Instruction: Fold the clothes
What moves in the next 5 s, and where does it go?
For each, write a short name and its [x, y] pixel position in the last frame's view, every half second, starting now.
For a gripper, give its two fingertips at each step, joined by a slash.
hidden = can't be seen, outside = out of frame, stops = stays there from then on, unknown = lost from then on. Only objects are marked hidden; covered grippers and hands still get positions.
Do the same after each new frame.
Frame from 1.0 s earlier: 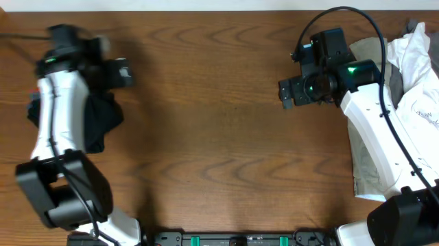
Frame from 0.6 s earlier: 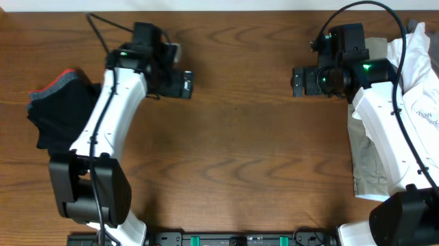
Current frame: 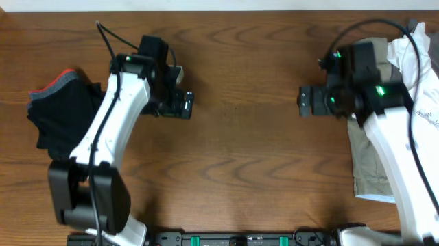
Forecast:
robot's left gripper: [159, 111]/[190, 116] [154, 125]/[188, 136] [148, 131]/[184, 142] [148, 131]/[184, 142] [148, 131]/[184, 142] [148, 131]/[183, 142] [148, 131]/[183, 142] [148, 131]/[183, 142] [148, 131]/[183, 142] [137, 149]/[173, 157] [132, 143]/[168, 149]
robot's right gripper: [299, 101]/[336, 101] [311, 144]/[348, 142] [311, 166]/[347, 165] [311, 167]/[348, 166] [314, 172]/[350, 169] [311, 142]/[347, 138] [307, 141]/[345, 134] stops

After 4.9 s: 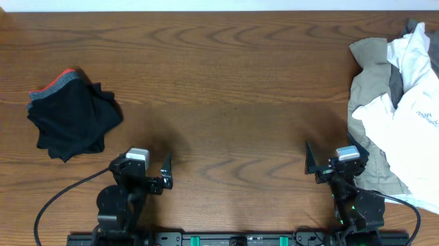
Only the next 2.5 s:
robot's left gripper: [134, 147]/[169, 153] [128, 136]/[164, 141] stops

